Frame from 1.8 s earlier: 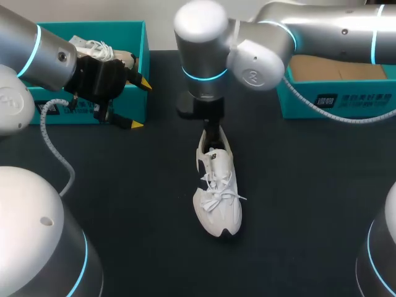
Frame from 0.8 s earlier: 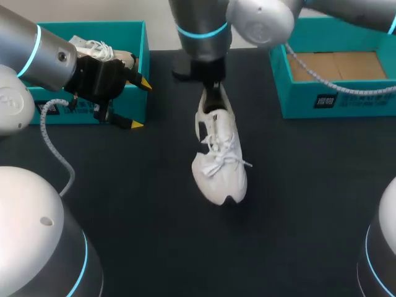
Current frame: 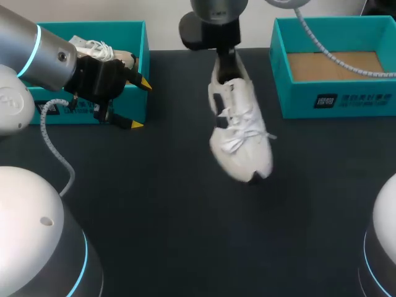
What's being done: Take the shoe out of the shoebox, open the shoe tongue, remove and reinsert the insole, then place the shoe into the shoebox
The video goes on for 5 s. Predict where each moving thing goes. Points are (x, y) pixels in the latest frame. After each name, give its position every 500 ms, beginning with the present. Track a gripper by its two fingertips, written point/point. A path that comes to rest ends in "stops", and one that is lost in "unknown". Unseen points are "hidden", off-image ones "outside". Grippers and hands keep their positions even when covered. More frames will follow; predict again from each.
white sneaker: (240, 119) (300, 88) (333, 76) (366, 68) (392, 60) (390, 60) (375, 50) (361, 40) (355, 37) (354, 41) (351, 51)
robot's right gripper: (230, 71)/(229, 66) (286, 45)/(286, 41) (309, 39)/(308, 34) (350, 31)/(348, 27) (389, 29)/(388, 26) outside outside outside outside outside outside

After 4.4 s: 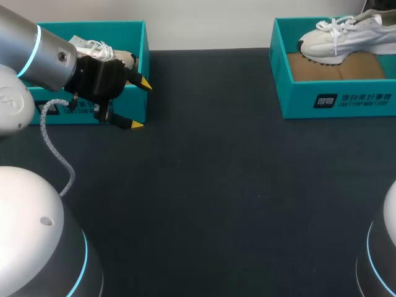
white sneaker: (354, 38) (352, 49) (350, 60) (348, 71) (348, 74) (348, 77) (348, 80) stops
robot's right gripper: outside outside outside (392, 69)/outside (391, 78)/(395, 77) (391, 87)/(395, 86) (391, 88)/outside (383, 86)/outside (374, 73)/outside (345, 75)/(379, 74) (338, 78)/(372, 77)

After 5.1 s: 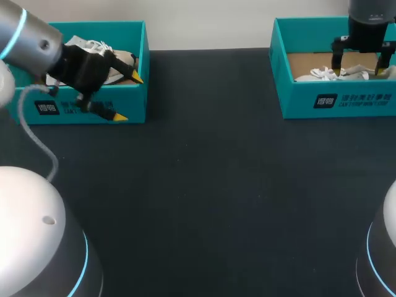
robot's left gripper: (141, 89)/(129, 121) (114, 76)/(89, 102) (111, 80)/(78, 91) (78, 64)/(47, 59) (57, 49)/(26, 42) (53, 45)/(22, 37) (54, 51)/(25, 43) (55, 51)/(27, 47) (47, 53)/(35, 52) (48, 60)/(35, 59) (44, 62)/(41, 62)

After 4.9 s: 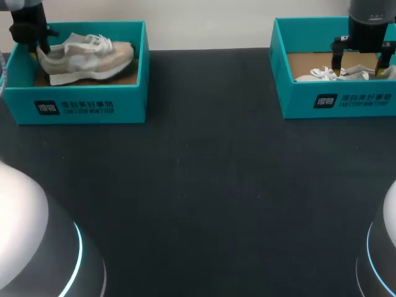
beige sneaker: (85, 59) (80, 49) (66, 25) (62, 19) (66, 20) (88, 38) (115, 62) (138, 81) (160, 96) (184, 115) (212, 144)
robot's left gripper: (45, 63)/(39, 62) (39, 54)/(36, 53) (20, 28)/(17, 28) (10, 18)/(6, 18) (17, 25)/(13, 24) (33, 45)/(28, 44) (57, 68)/(52, 67) (80, 80)/(76, 79) (82, 83)/(78, 82) (121, 116)/(117, 115) (149, 142)/(145, 140)

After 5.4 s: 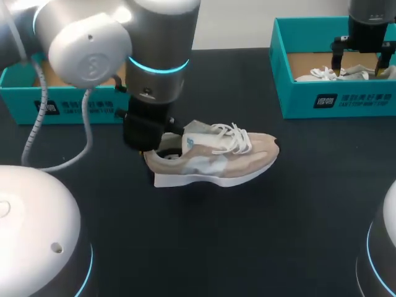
beige sneaker: (210, 156) (205, 175) (205, 182) (205, 188) stops
robot's left gripper: (148, 154)/(143, 153) (147, 173)/(143, 172) (148, 181)/(143, 180) (153, 186)/(143, 183) (169, 182)/(136, 174) (158, 163)/(121, 165) (143, 153)/(107, 164) (120, 149)/(87, 170) (105, 145)/(81, 175) (101, 155)/(84, 185) (94, 170)/(88, 200)

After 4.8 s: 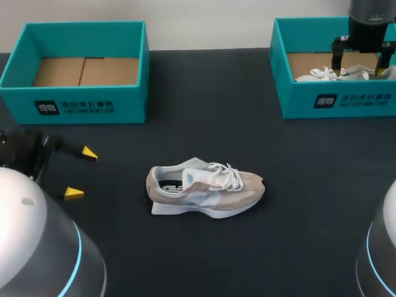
robot's left gripper: (96, 164)/(84, 195) (96, 177)/(93, 206) (98, 181)/(95, 210) (105, 183)/(102, 212) (131, 181)/(130, 210) (148, 181)/(148, 210) (157, 182)/(157, 210) (166, 181)/(167, 210) (170, 184)/(172, 210) stops
robot's right gripper: (338, 78)/(373, 77) (338, 78)/(373, 77) (338, 78)/(373, 77) (338, 78)/(373, 77) (338, 78)/(373, 77) (338, 78)/(373, 77) (338, 78)/(373, 77) (338, 78)/(373, 77) (338, 78)/(373, 77) (338, 78)/(373, 77) (325, 83)/(359, 84)

